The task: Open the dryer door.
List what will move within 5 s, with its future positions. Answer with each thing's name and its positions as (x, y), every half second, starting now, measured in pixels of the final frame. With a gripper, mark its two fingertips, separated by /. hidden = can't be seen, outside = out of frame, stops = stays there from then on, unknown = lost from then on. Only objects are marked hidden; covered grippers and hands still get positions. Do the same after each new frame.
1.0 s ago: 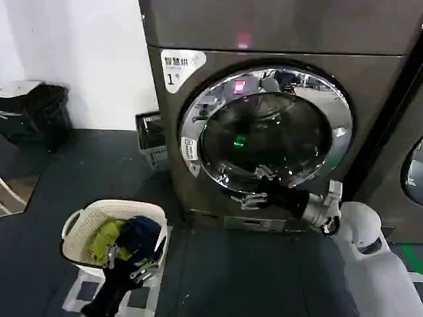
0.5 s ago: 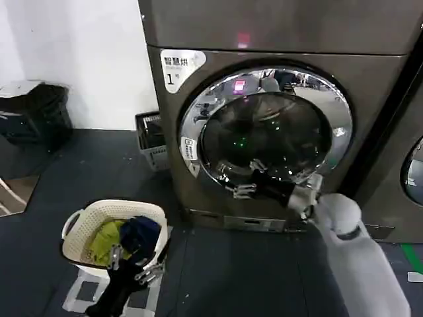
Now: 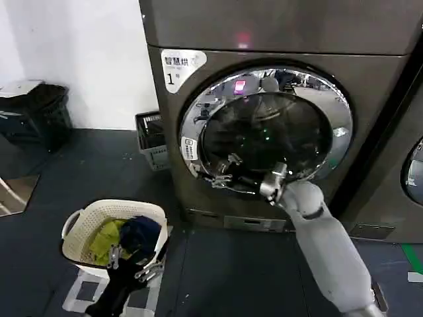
round chrome-rimmed dryer door: (266, 130) (266, 130) (266, 133) (270, 149) (275, 165) (282, 177) (284, 179) (290, 184) (318, 196) (365, 208) (402, 213)
left gripper: (126, 230)/(169, 240) (128, 231)/(171, 240) (124, 223)/(163, 230) (117, 201)/(149, 208) (111, 179)/(136, 186) (138, 166)/(154, 183) (187, 169)/(201, 188) (232, 183)/(244, 208) (274, 195)/(286, 225) (320, 202)/(334, 232) (361, 202)/(378, 234)
right gripper: (197, 174)/(213, 156) (186, 166)/(202, 149) (184, 176)/(199, 156) (201, 213)/(210, 185) (218, 250)/(221, 214) (241, 274)/(245, 232) (306, 237)/(318, 206) (355, 205)/(383, 186) outside outside outside

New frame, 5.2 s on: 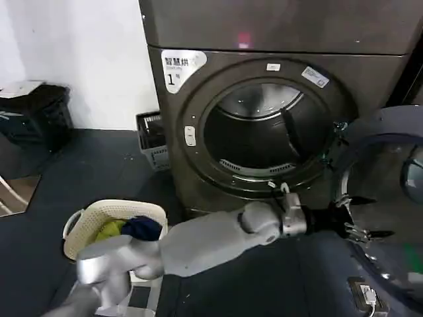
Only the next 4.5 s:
round chrome-rimmed dryer door: (415, 213) (421, 201) (421, 190) (420, 184) stops
left gripper: (376, 201)/(395, 233) (372, 187)/(393, 216) (366, 172)/(387, 201) (357, 163)/(378, 193) (297, 159)/(315, 187) (224, 174)/(237, 203) (165, 192)/(171, 221) (124, 212)/(122, 243) (93, 227)/(88, 259) (83, 230)/(78, 262)

